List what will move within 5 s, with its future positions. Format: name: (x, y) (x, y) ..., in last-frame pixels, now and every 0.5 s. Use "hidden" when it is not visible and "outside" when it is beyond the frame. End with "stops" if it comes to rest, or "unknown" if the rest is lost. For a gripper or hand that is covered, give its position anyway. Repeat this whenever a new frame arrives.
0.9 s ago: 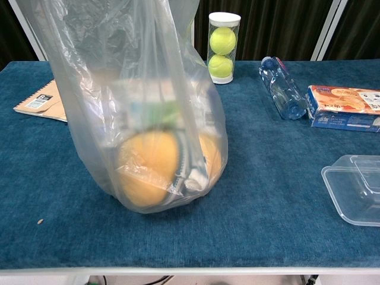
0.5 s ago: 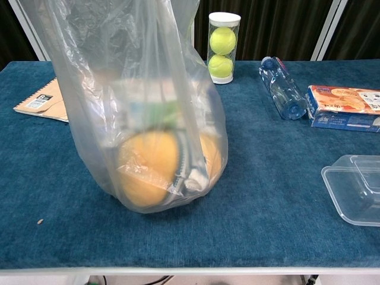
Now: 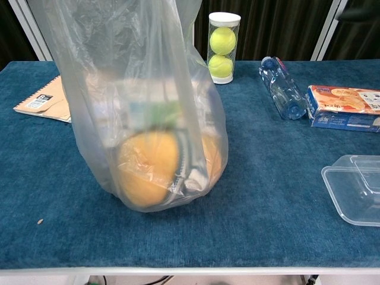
translucent plastic bag of groceries: (138, 96) (134, 97) (135, 97) (137, 97) (140, 96) (141, 93) (144, 91) (140, 85) (136, 85) (135, 89) (142, 91)

